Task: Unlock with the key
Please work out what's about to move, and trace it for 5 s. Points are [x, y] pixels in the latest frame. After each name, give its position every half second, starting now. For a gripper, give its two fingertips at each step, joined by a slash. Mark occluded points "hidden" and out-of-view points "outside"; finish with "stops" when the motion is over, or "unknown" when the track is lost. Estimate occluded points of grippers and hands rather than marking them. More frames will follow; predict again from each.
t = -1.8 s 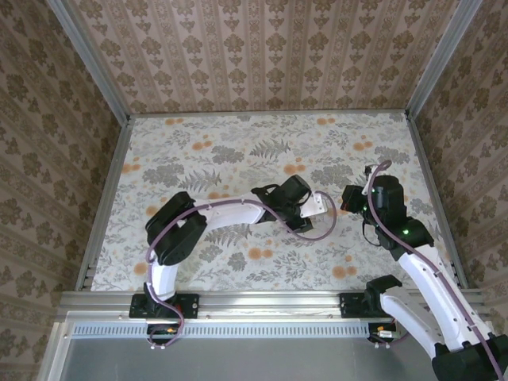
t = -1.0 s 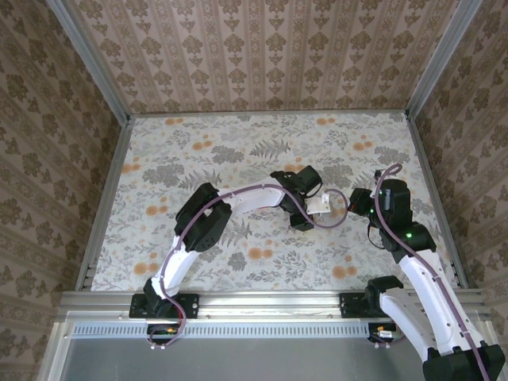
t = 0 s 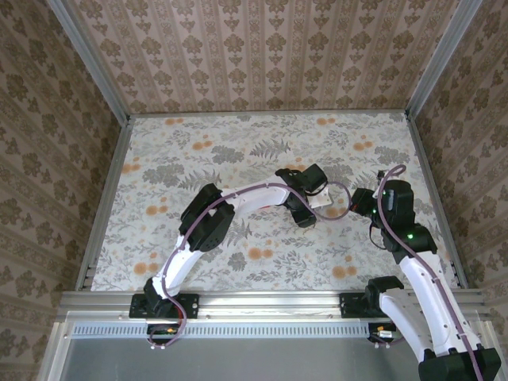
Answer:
small brass padlock: [305, 217] [305, 217] [305, 217] [305, 217] hidden hidden hidden [289, 225] stops
robot's left gripper: [303, 211]/[307, 222] [314, 199]/[322, 210] [305, 191]/[316, 201] [295, 203]/[306, 213] [287, 210]/[298, 221] [284, 215]/[294, 226] [283, 213]/[292, 226] [291, 220]/[297, 231] [290, 215]/[296, 226] [290, 216]/[296, 227] [290, 216]/[294, 224]

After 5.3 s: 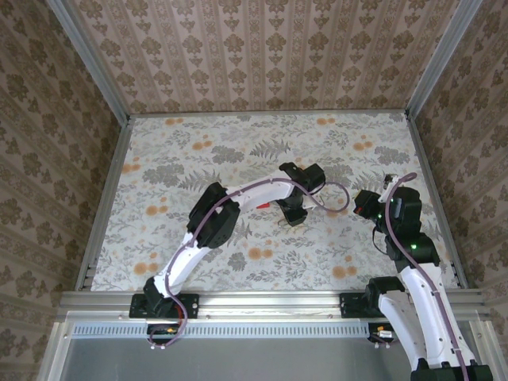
small brass padlock: [289, 225] [285, 227] hidden hidden [278, 218] [279, 220] hidden hidden hidden hidden hidden
robot's left gripper: [291, 217]/[294, 223] [287, 219]/[289, 225] [285, 215]/[288, 220] [281, 213]/[285, 219] [276, 213]/[280, 219] stops
robot's right gripper: [359, 193]/[360, 193] [360, 194]/[360, 194] [353, 192]/[353, 192] [330, 195]/[330, 195] [315, 198]/[315, 198] [302, 199]/[302, 199] [293, 201]/[293, 201] [291, 200]/[291, 200] [289, 201]/[290, 201] stops

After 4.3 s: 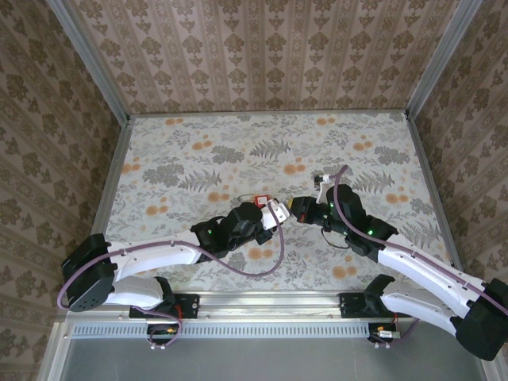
robot's left gripper: [276, 210]/[280, 215] [276, 210]/[280, 216] [276, 210]/[280, 216] [276, 213]/[279, 218] [276, 214]/[279, 219] [275, 214]/[278, 219] [273, 214]/[276, 219] [272, 213]/[275, 218] [268, 210]/[271, 215] [265, 211]/[268, 216] [270, 210]/[273, 215]
robot's right gripper: [289, 203]/[290, 203] [289, 202]/[289, 202] [288, 204]/[288, 204] [286, 206]/[286, 206] [285, 206]/[285, 206] [285, 207]/[285, 207] [282, 207]/[282, 207] [281, 206]/[281, 206] [276, 203]/[276, 203] [272, 205]/[273, 205] [278, 203]/[278, 203]

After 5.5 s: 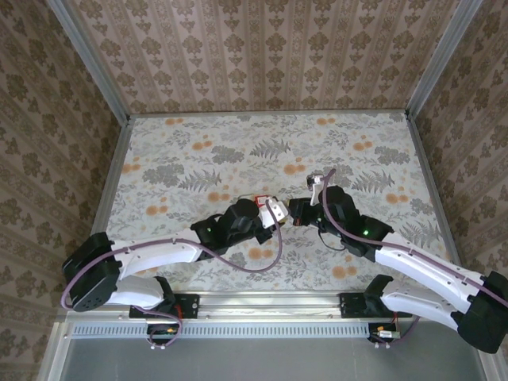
robot's left gripper: [280, 211]/[283, 216] [283, 209]/[286, 215] [285, 209]/[288, 214] [285, 208]/[288, 214] [280, 208]/[284, 213] [277, 207]/[280, 212] [277, 207]/[280, 212] [269, 204]/[272, 209] [272, 202]/[273, 205] [277, 200]/[281, 209] [249, 177]/[261, 193]
robot's right gripper: [288, 203]/[288, 203] [291, 201]/[292, 201] [293, 200]/[293, 200] [292, 200]/[292, 200] [287, 200]/[287, 200] [281, 203]/[281, 203] [282, 203]/[282, 203] [277, 204]/[277, 204] [283, 213]/[283, 213] [289, 208]/[289, 208] [290, 208]/[290, 208]

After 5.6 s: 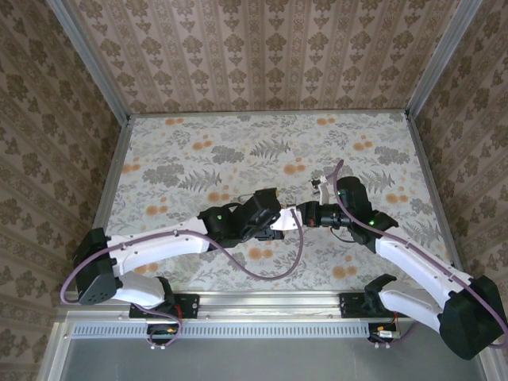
robot's left gripper: [277, 197]/[281, 224] [278, 204]/[280, 224] [281, 213]/[282, 222] [282, 212]/[283, 221] [283, 213]/[284, 223] [283, 214]/[283, 224] [281, 214]/[281, 223] [281, 214]/[281, 223] [280, 214]/[281, 223] [277, 213]/[278, 223] [276, 211]/[278, 219]

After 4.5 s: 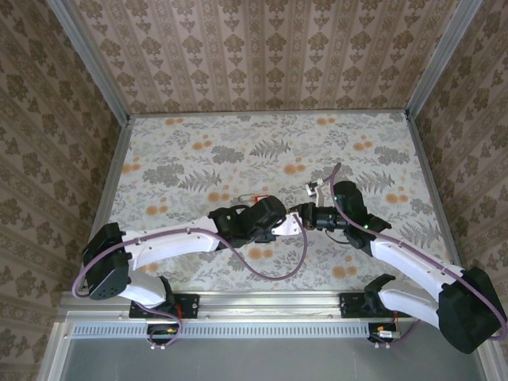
small brass padlock: hidden hidden [271, 206] [270, 198] [270, 197] [271, 197] [280, 200] [285, 205] [287, 210] hidden hidden
small metal key: hidden hidden [279, 208] [279, 199] [279, 198] [279, 198] [287, 200] [293, 207] [296, 214] hidden hidden
robot's left gripper: [277, 213]/[278, 223] [277, 211]/[278, 219] [274, 202]/[275, 209] [273, 192]/[273, 197] [270, 188]/[271, 193] [274, 191]/[275, 196] [282, 193]/[282, 198] [289, 199]/[290, 204] [289, 196]/[291, 204] [280, 211]/[281, 220] [279, 212]/[280, 221]
robot's right gripper: [283, 216]/[284, 216] [282, 214]/[282, 214] [279, 209]/[279, 209] [278, 199]/[278, 199] [276, 195]/[276, 195] [277, 195]/[278, 199] [285, 198]/[289, 207] [292, 196]/[295, 204] [303, 201]/[307, 205] [298, 202]/[301, 205] [287, 215]/[290, 218]

